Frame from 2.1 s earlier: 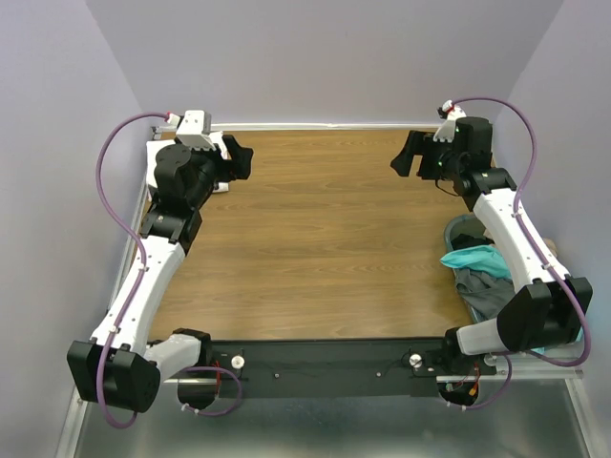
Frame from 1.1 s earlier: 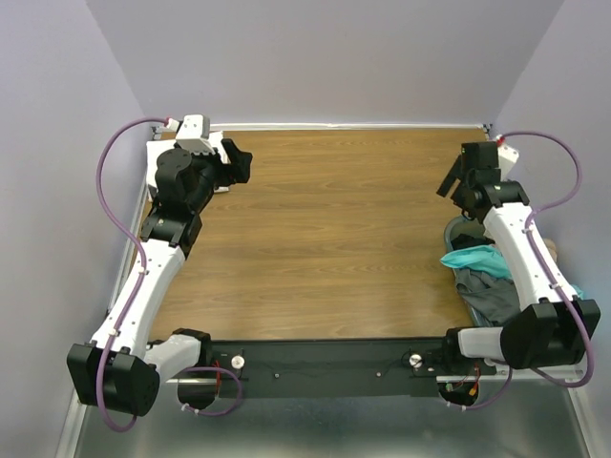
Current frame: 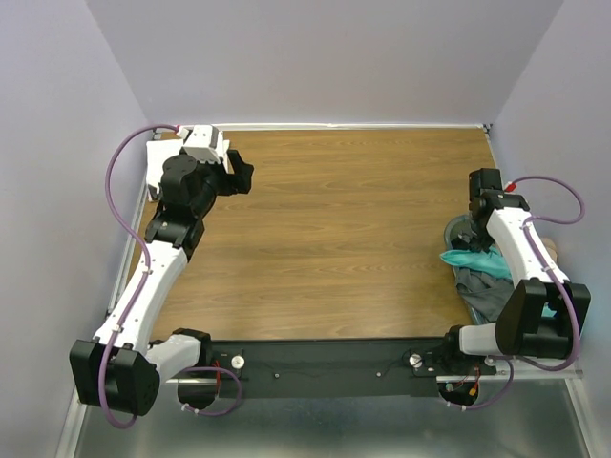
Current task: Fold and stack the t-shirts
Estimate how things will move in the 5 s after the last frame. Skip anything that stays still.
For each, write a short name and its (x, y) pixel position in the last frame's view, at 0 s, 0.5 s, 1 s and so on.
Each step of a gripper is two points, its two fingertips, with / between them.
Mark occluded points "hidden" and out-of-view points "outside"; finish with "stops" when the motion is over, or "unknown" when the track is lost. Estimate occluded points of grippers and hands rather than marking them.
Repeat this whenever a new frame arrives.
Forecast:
turquoise t-shirt: (511, 274) (512, 267) (521, 251) (533, 228) (533, 198) (500, 174) (434, 169) (365, 195) (356, 215) stops
robot's left gripper: (223, 164)/(251, 165) (229, 166)/(257, 169) (230, 169)/(257, 171) (231, 174)/(257, 176) (231, 174)/(258, 176) (233, 176)/(259, 177) (235, 176)/(260, 177) (228, 177)/(254, 177) (220, 183)/(245, 180) (220, 171)/(244, 164) (248, 166)/(269, 160)
robot's right gripper: (474, 250)/(474, 250) (481, 232)/(481, 232) (508, 186)/(508, 186) (553, 121)/(553, 121) (582, 69)/(582, 69) (593, 18)/(593, 18) outside (348, 81)/(357, 83) (340, 173)/(364, 181) (354, 204)/(373, 208) (358, 221)/(379, 221)

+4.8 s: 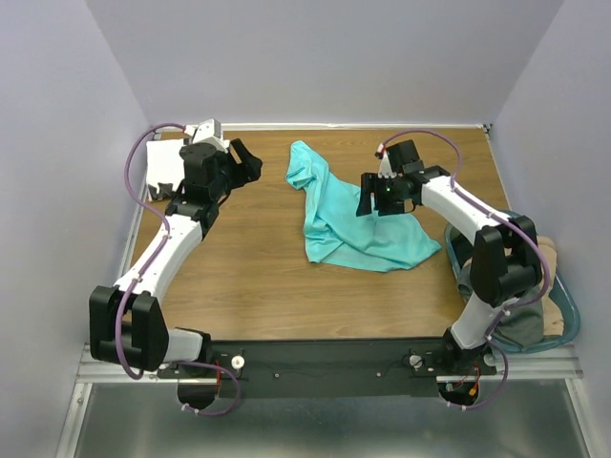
turquoise t-shirt: (354, 219) (354, 214) (374, 183) (390, 177) (392, 177) (392, 177) (392, 176) (394, 175) (394, 174) (371, 179) (356, 189)
robot's left gripper: (239, 167)/(261, 161) (253, 162)/(273, 156) (257, 163)/(277, 158) (282, 150)/(301, 147) (302, 163)/(318, 164) (314, 170)/(328, 173) (312, 175)/(326, 178) (314, 177)/(325, 180) (316, 182)/(316, 182) (274, 158)/(274, 158) (259, 190)/(259, 190)
robot's right gripper: (357, 214)/(377, 214) (369, 231)/(369, 231) (401, 147)/(412, 147) (388, 187)/(408, 187) (392, 214)/(408, 214) (388, 217)/(403, 218) (388, 221)/(403, 222) (389, 225)/(403, 226) (393, 217)/(393, 217) (413, 177)/(413, 177) (409, 207)/(425, 207)

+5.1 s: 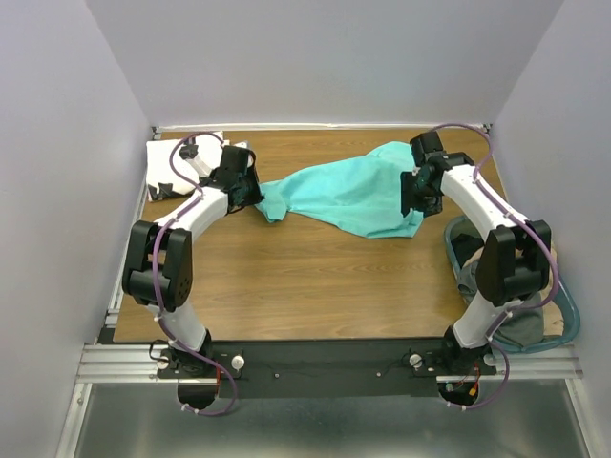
robot's left gripper: (260, 198)/(260, 198) (262, 203)/(262, 203) (262, 204)/(262, 204) (263, 204)/(263, 204) (264, 203)/(264, 203) (265, 202)/(265, 202) (263, 206)/(263, 206) (247, 226)/(257, 222) (260, 197)/(271, 193) (256, 201)/(269, 200) (256, 208)/(267, 206)
robot's right gripper: (404, 216)/(423, 216) (395, 239)/(410, 240) (386, 220)/(400, 221) (387, 206)/(402, 207) (395, 205)/(409, 206) (387, 205)/(396, 206) (392, 207)/(392, 207) (404, 229)/(404, 229) (404, 242)/(404, 242) stops

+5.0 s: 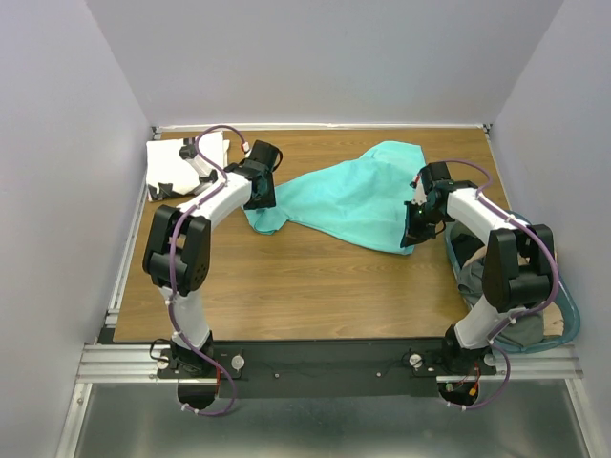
turquoise t-shirt: (353, 198) (352, 197) (351, 194) (340, 150) (315, 119) (302, 146) (321, 188) (322, 105) (310, 139) (321, 203) (328, 241)
robot's left gripper: (256, 208)/(267, 206) (261, 211)/(261, 211) (258, 200)/(258, 200) (236, 85)/(236, 85) (196, 49)/(196, 49) (147, 30)/(147, 30) (232, 57)/(232, 57) (208, 33)/(208, 33) (114, 48)/(114, 48) (208, 45)/(208, 45) (268, 121)/(286, 118)
robot's right gripper: (402, 245)/(402, 245) (402, 245)/(402, 245) (401, 227)/(401, 227) (412, 124)/(412, 124) (448, 80)/(448, 80) (477, 55)/(477, 55) (428, 102)/(428, 102) (459, 74)/(459, 74) (513, 76)/(513, 76) (472, 111)/(472, 111) (402, 145)/(427, 151)

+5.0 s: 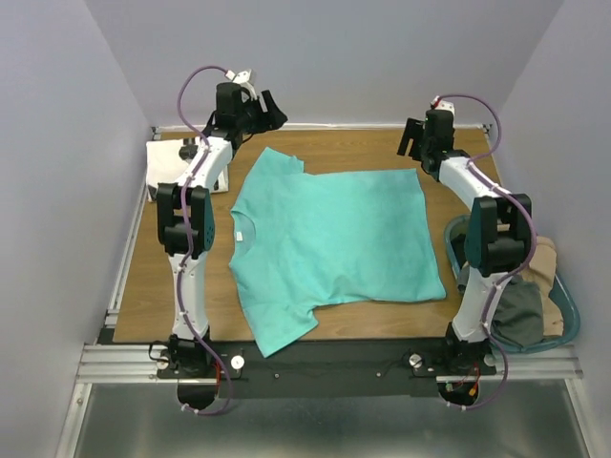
turquoise t-shirt: (328, 241) (330, 236) (330, 235) (330, 230) (327, 220) (325, 209) stops
robot's left gripper: (267, 120)/(285, 117) (258, 168)/(278, 164) (264, 213)/(284, 211) (264, 211)/(285, 208) (268, 194)/(288, 192) (265, 185)/(284, 182) (265, 183)/(285, 180) (252, 182)/(274, 178) (245, 252)/(264, 248) (251, 285)/(259, 282) (253, 291)/(262, 288)
robot's right gripper: (404, 145)/(428, 151) (390, 153)/(415, 158) (379, 195)/(402, 200) (377, 206)/(400, 211) (374, 202)/(395, 208) (371, 191)/(392, 198) (369, 187)/(390, 194) (373, 187)/(395, 195) (374, 225)/(397, 231) (375, 231)/(399, 236) (376, 233)/(400, 238)

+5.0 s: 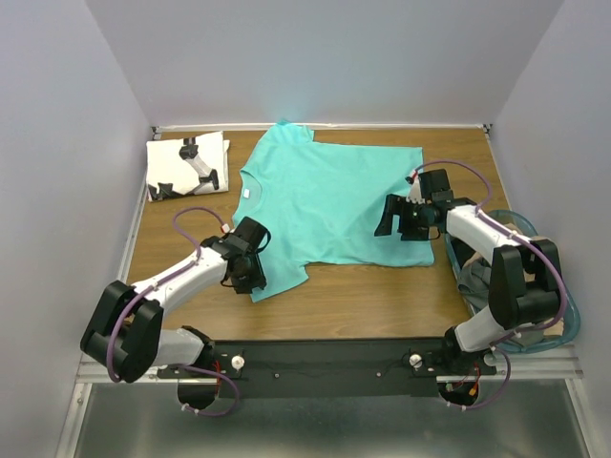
robot's left gripper: (253, 291)/(262, 288) (249, 294)/(259, 291) (250, 300)/(260, 298) (259, 297)/(259, 297) (244, 271)/(244, 271) (227, 245)/(227, 245) (221, 243)/(221, 243) (223, 241)/(223, 241) (224, 242)/(224, 242) (224, 249)/(224, 249) (227, 237)/(227, 237)
robot's right gripper: (376, 233)/(400, 238) (376, 235)/(400, 239) (377, 235)/(400, 239) (376, 235)/(400, 239) (381, 240)/(406, 245) (391, 248)/(417, 255) (397, 266)/(413, 272) (400, 274)/(415, 280) (405, 281)/(405, 281) (410, 287)/(410, 287) (412, 276)/(412, 276)

